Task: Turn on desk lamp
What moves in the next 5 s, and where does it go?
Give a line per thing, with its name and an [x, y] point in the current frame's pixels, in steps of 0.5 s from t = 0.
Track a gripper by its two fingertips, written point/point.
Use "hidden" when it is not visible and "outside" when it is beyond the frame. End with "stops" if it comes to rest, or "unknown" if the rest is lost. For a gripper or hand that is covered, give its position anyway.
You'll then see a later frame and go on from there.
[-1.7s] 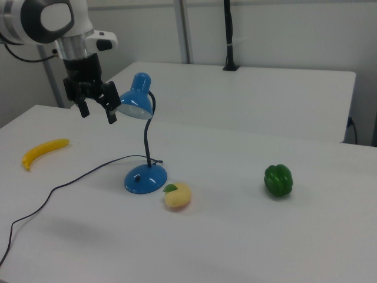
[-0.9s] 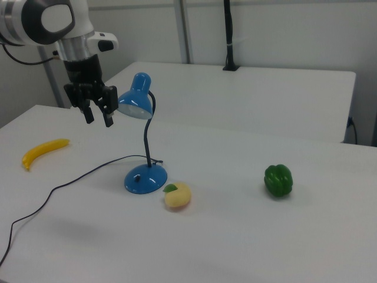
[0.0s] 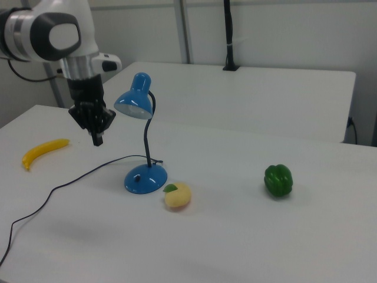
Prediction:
gripper: [100, 146]/[100, 146] [107, 170]/[107, 170] [117, 191]/[116, 191] [130, 195]/[130, 195] [136, 185]/[136, 185] [140, 179]/[140, 179] [142, 178]/[142, 178] [142, 178]/[142, 178] [143, 177]/[143, 177] stops

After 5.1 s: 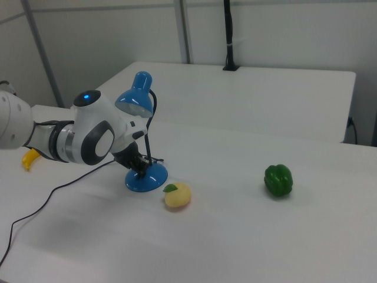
gripper: [145, 175]/[145, 175] [145, 176]/[145, 176] [143, 176]/[143, 176] [140, 171]/[140, 171] [140, 172]/[140, 172] [139, 174]/[139, 174] [140, 174]/[140, 174] [140, 174]/[140, 174] [141, 175]/[141, 175] [141, 175]/[141, 175] [138, 179]/[138, 178]

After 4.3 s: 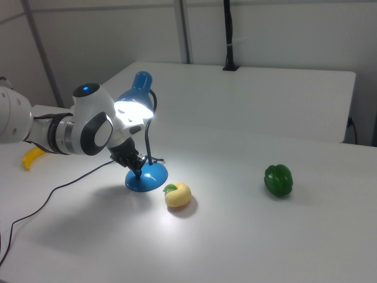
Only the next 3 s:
gripper: [141, 175]/[141, 175] [140, 176]/[140, 176] [131, 183]/[131, 183] [118, 178]/[118, 178] [110, 143]/[109, 143] [106, 127]/[96, 125] [109, 121]/[83, 117]

